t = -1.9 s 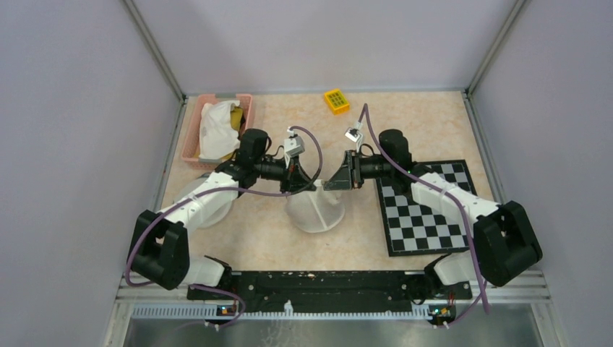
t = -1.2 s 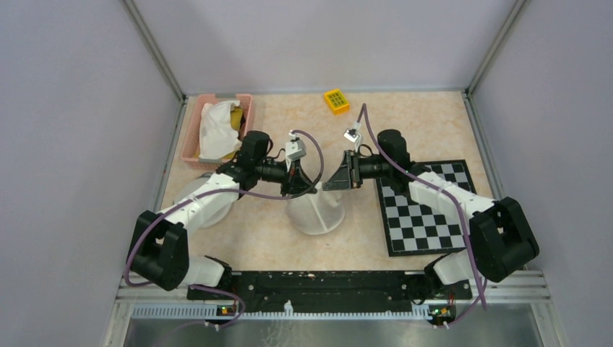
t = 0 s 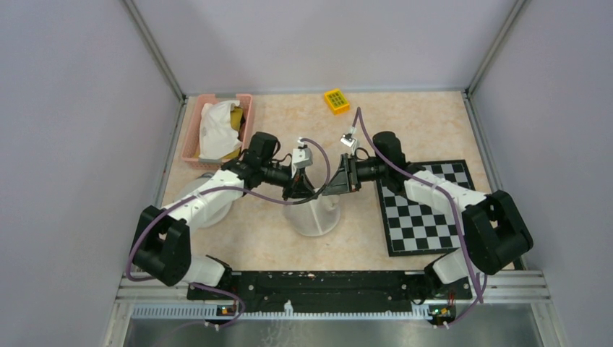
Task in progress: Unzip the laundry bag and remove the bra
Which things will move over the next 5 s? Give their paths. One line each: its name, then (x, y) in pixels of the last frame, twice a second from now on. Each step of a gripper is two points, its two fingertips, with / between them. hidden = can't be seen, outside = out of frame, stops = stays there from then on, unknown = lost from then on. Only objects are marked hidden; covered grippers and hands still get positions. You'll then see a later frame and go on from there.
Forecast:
white mesh laundry bag: (311, 212) (311, 213) (311, 212) (310, 210) (308, 208) (307, 203) (309, 190) stops
robot's left gripper: (319, 197)/(319, 197) (321, 201)/(321, 201) (317, 195)/(317, 195) (315, 191)/(315, 191) (312, 191)/(312, 191) (307, 189)/(307, 189) (310, 164)/(310, 165) (300, 159)/(302, 181) (310, 168)/(311, 182) (313, 178)/(313, 189) (308, 187)/(308, 189)
robot's right gripper: (322, 192)/(323, 192) (323, 197)/(324, 197) (325, 192)/(325, 192) (328, 191)/(328, 191) (332, 192)/(332, 192) (333, 191)/(333, 191) (331, 173)/(331, 173) (324, 191)/(324, 191) stops

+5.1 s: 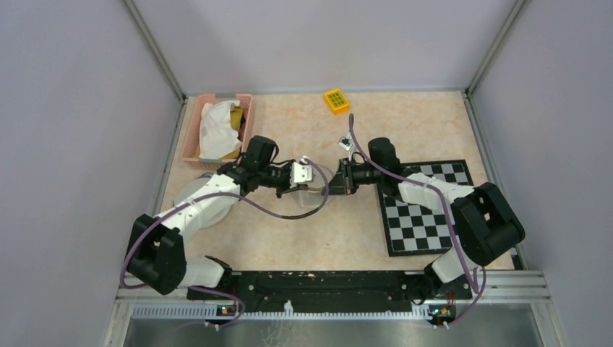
white mesh laundry bag: (313, 187) (316, 184) (317, 184) (318, 185) (318, 181) (319, 182) stops
robot's left gripper: (307, 188)/(307, 188) (302, 179)/(302, 179) (315, 172)/(315, 186) (316, 186)/(316, 186) (306, 180)/(306, 180) (319, 174)/(319, 187) (322, 185)/(322, 185) (308, 176)/(308, 176) (305, 172)/(305, 172) (321, 176)/(321, 189) (317, 179)/(317, 179)
robot's right gripper: (322, 192)/(322, 192) (331, 186)/(331, 186) (327, 191)/(327, 191) (327, 190)/(327, 190) (334, 185)/(334, 185) (329, 190)/(329, 190) (329, 188)/(329, 188) (339, 184)/(339, 184) stops

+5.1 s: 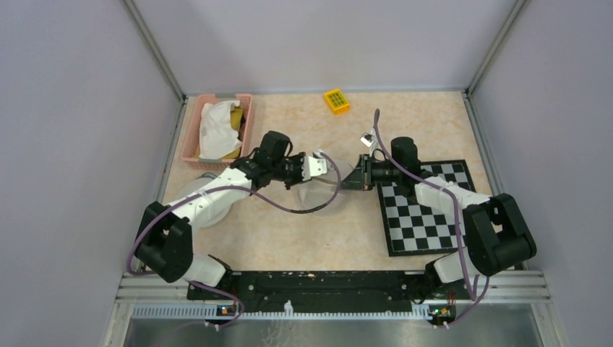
robot's left gripper: (311, 177)/(311, 177) (299, 168)/(299, 168) (317, 163)/(318, 179) (319, 174)/(319, 175) (304, 168)/(304, 168) (303, 162)/(305, 173) (322, 171)/(322, 183) (315, 172)/(315, 172) (310, 168)/(310, 168) (310, 171)/(310, 171) (308, 188)/(308, 194)
robot's right gripper: (338, 186)/(338, 186) (341, 185)/(341, 185) (335, 181)/(335, 181) (333, 180)/(333, 180) (343, 173)/(343, 173) (342, 173)/(342, 173) (332, 177)/(332, 177) (340, 170)/(340, 170) (347, 170)/(347, 170) (346, 172)/(347, 172) (343, 175)/(343, 175)

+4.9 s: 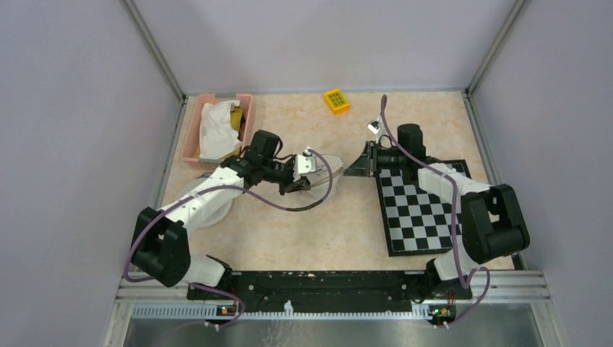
robot's left gripper: (310, 185)/(310, 188) (293, 177)/(298, 190) (285, 167)/(292, 181) (280, 166)/(285, 177) (287, 181)/(288, 190) (312, 215)/(310, 226) (308, 185)/(309, 196) (315, 192)/(315, 202) (315, 191)/(315, 197) (314, 196)/(314, 196) (313, 180)/(313, 180)
robot's right gripper: (344, 173)/(344, 173) (341, 194)/(341, 194) (334, 165)/(339, 161) (332, 142)/(341, 135) (344, 144)/(354, 140) (346, 146)/(355, 142) (346, 172)/(354, 171) (343, 184)/(349, 183) stops

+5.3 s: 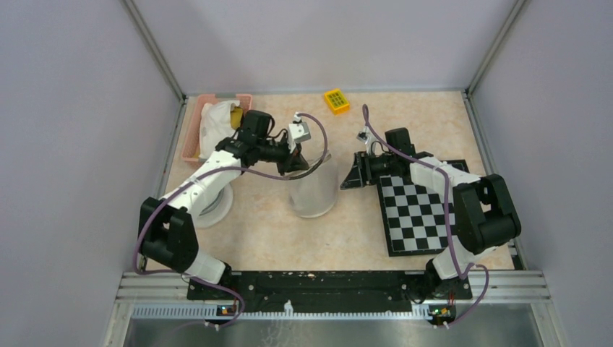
red bra: hidden hidden hidden (311, 184) (311, 184) (311, 184) hidden (311, 195) stops
robot's left gripper: (309, 167)/(309, 167) (307, 169)/(307, 169) (308, 171)/(308, 172) (304, 163)/(304, 163) (287, 129)/(291, 132) (294, 139)/(299, 147) (310, 196)/(311, 205) (304, 206)/(304, 218) (309, 182)/(310, 196) (310, 191)/(310, 204) (313, 187)/(313, 187)
robot's right gripper: (340, 187)/(347, 185) (340, 186)/(346, 185) (340, 186)/(346, 184) (340, 186)/(346, 184) (340, 186)/(346, 184) (339, 177)/(345, 175) (339, 164)/(345, 162) (335, 167)/(342, 166) (325, 178)/(331, 176) (319, 183)/(326, 181) (320, 185)/(324, 184)

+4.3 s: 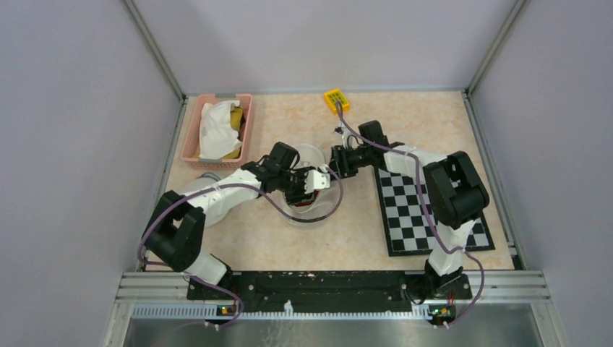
white mesh laundry bag: (310, 188) (311, 189) (311, 184) (305, 178) (307, 183) (305, 185) (298, 182) (294, 181) (294, 176) stops
red bra: (308, 197) (308, 196) hidden hidden hidden (317, 176) (311, 173) (308, 169) (305, 153) (302, 128) (303, 103)
robot's left gripper: (310, 188)/(310, 202) (311, 194)/(311, 194) (315, 167)/(315, 167) (304, 155)/(304, 155) (309, 183)/(309, 183) (312, 170)/(312, 170) (310, 174)/(310, 174) (310, 166)/(310, 166) (300, 137)/(300, 137) (287, 110)/(287, 110) (279, 75)/(279, 75)
robot's right gripper: (321, 181)/(328, 180) (319, 186)/(324, 184) (322, 185)/(323, 185) (324, 175)/(332, 172) (350, 174)/(358, 172) (350, 194)/(357, 194) (333, 189)/(338, 190) stops

